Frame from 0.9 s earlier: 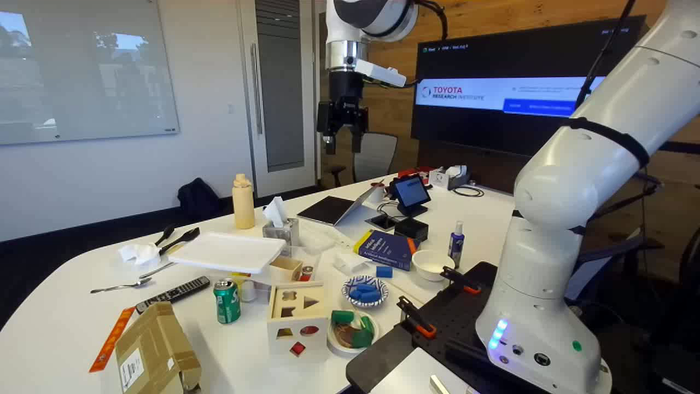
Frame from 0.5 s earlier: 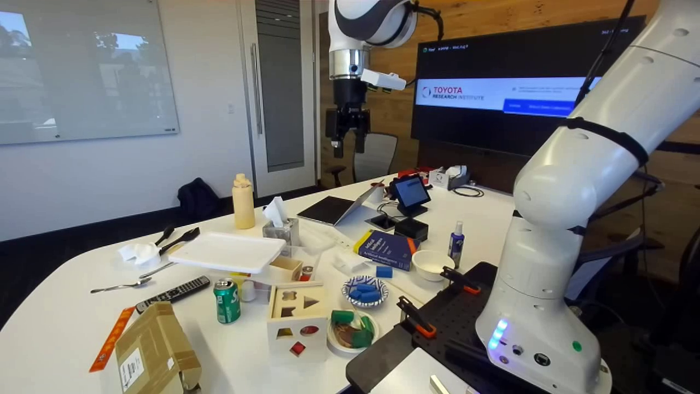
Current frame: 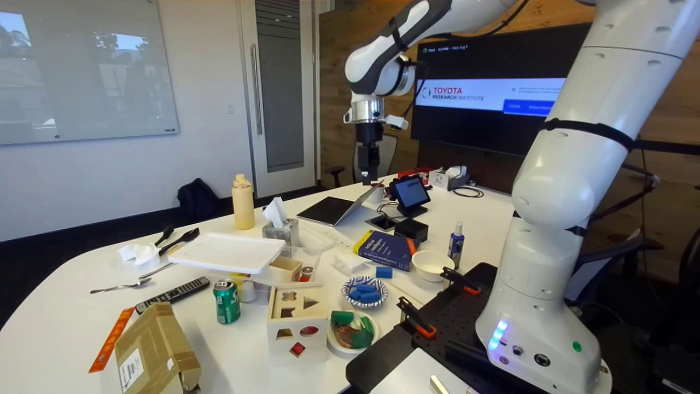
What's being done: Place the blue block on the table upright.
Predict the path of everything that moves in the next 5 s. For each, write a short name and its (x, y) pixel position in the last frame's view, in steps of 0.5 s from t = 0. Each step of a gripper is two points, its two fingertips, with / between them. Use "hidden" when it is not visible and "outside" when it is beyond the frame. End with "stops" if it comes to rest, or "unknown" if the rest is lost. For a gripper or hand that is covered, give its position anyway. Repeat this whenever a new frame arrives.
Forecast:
gripper: (372, 180)/(366, 184) (395, 208)/(395, 210) (395, 228)/(394, 234) (400, 241)/(399, 248) (402, 247)/(401, 254) (401, 257)/(402, 265) (395, 261)/(396, 272) (391, 263)/(391, 274) (389, 268)/(389, 275) (387, 269)/(387, 274) (382, 266)/(382, 271)

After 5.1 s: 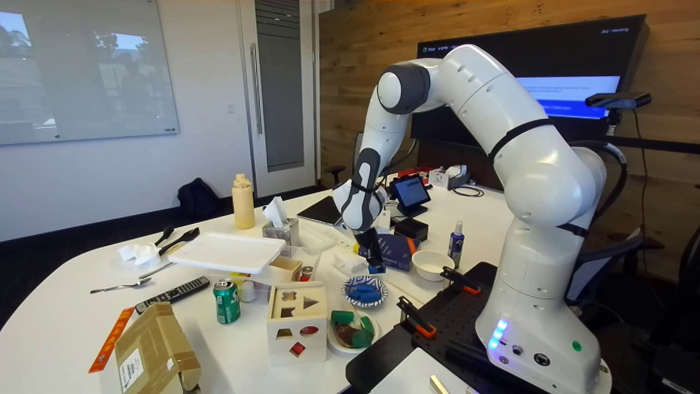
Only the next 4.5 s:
blue cylindrical block: (376, 268) (378, 265) (385, 267) (390, 268) (394, 268) (398, 267) (398, 273) stops
gripper: (381, 265)/(381, 270) (383, 261)/(383, 267) (391, 263)/(391, 268) (394, 260)/(394, 266) (398, 260)/(398, 265) (403, 262)/(403, 267) (406, 259)/(405, 265) (404, 255)/(402, 268) (401, 255)/(398, 268) (382, 238)/(377, 248)

